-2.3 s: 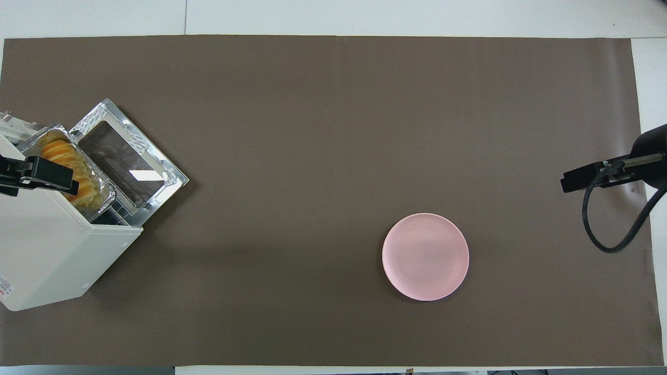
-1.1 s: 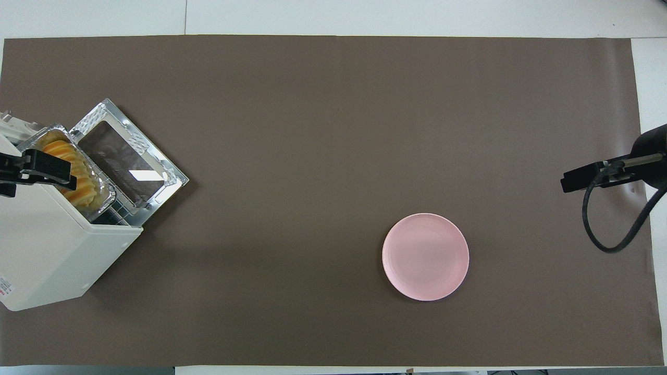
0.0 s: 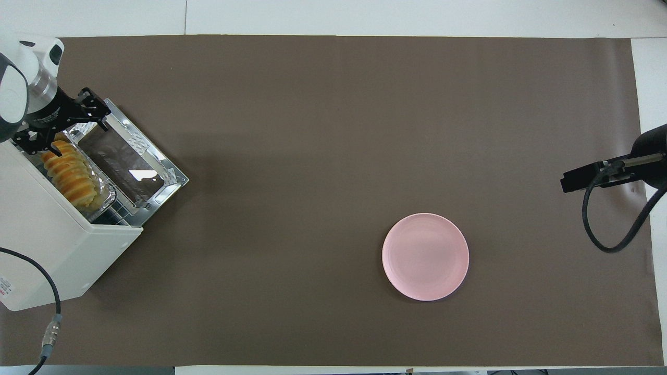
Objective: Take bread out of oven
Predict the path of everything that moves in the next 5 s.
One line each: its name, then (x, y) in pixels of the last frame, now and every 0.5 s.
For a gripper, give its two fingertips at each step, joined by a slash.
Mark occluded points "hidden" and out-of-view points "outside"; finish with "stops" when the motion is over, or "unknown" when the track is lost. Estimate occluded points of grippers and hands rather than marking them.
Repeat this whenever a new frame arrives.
foil tray: (68, 174) (68, 174) (72, 174) (81, 167) (175, 146) (270, 164) (297, 178) stops
golden bread loaf: (69, 172) (69, 172) (73, 173) (83, 162) (180, 137) (276, 157) (304, 171) stops
robot's left gripper: (104, 129)/(61, 152) (115, 141)/(78, 164) (118, 156)/(92, 172) (104, 164)/(104, 165) (198, 122)/(198, 122) (302, 168)/(301, 168) (324, 183)/(321, 182) (325, 160)/(291, 162) (179, 128)/(130, 144) (62, 165)/(5, 177) (64, 176)/(8, 188)
robot's right gripper: (621, 176)/(566, 185) (621, 176)/(566, 185) (621, 176)/(566, 185) (621, 176)/(566, 185) (621, 176)/(566, 185) (621, 176)/(566, 185) (621, 176)/(566, 185) (619, 176)/(565, 186) (525, 179)/(472, 183) (421, 176)/(378, 173) (364, 178)/(326, 170)

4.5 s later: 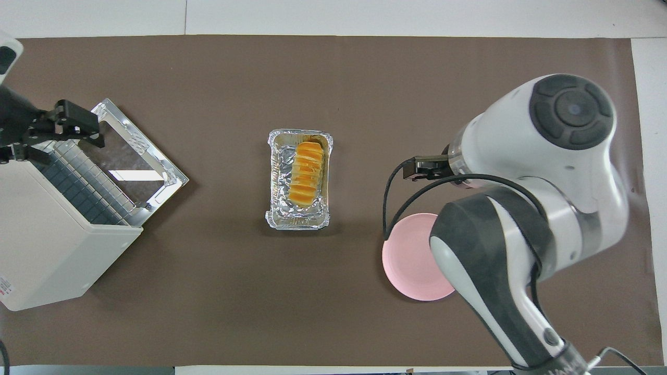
foil tray: (299, 179) (299, 179) (299, 179) (300, 179) (311, 175) (345, 158) (419, 138) (444, 139) stops
golden bread loaf: (305, 173) (305, 173) (305, 173) (307, 173) (318, 168) (354, 148) (424, 132) (447, 134) stops
robot's left gripper: (63, 167)/(6, 179) (64, 176)/(8, 188) (62, 176)/(6, 187) (90, 169)/(33, 173) (87, 169)/(30, 173) stops
robot's right gripper: (416, 177)/(374, 173) (361, 178)/(324, 170) (357, 177)/(321, 169) (349, 181)/(329, 177) (336, 175)/(335, 175) (372, 154)/(371, 153) (455, 130)/(455, 130) (468, 141)/(467, 141) (487, 146)/(459, 148) (479, 142)/(441, 144) (472, 139)/(435, 141)

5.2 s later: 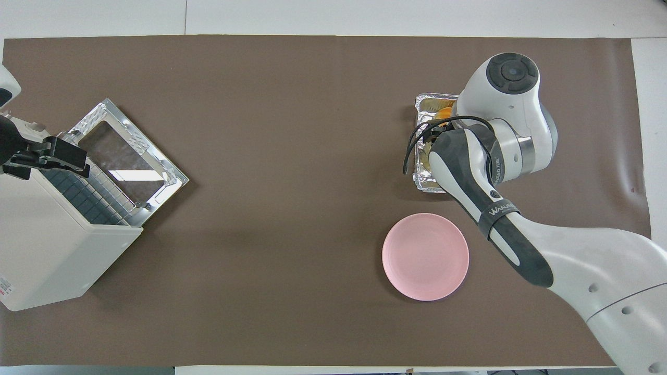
golden bread loaf: (448, 138) (448, 138) (448, 139) (446, 141) (447, 141) (451, 139) (459, 135) (447, 216) (428, 272) (421, 270) (418, 268)
robot's right gripper: (471, 138)/(437, 139) (471, 139)/(435, 140) (466, 139)/(430, 139) (456, 142)/(429, 142) (447, 142)/(443, 142) (450, 142)/(447, 142) (453, 157)/(449, 157) (452, 219)/(448, 219) (430, 279)/(426, 279) (424, 271)/(420, 271) (425, 270)/(417, 270)

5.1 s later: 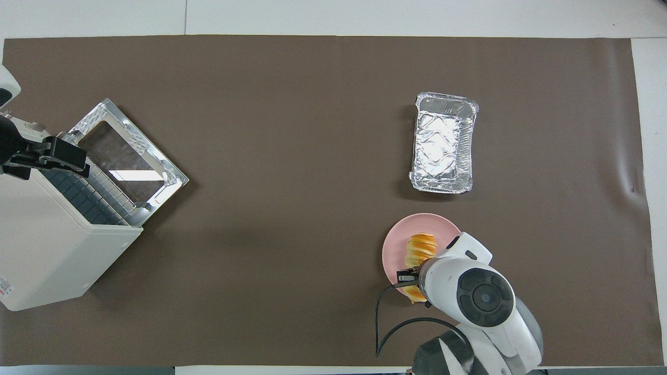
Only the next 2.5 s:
robot's right gripper: (427, 269)/(414, 270) (446, 258)/(406, 260) (516, 218)/(471, 229) (613, 197)/(557, 211) (643, 191)/(584, 202) (616, 180)/(563, 190)

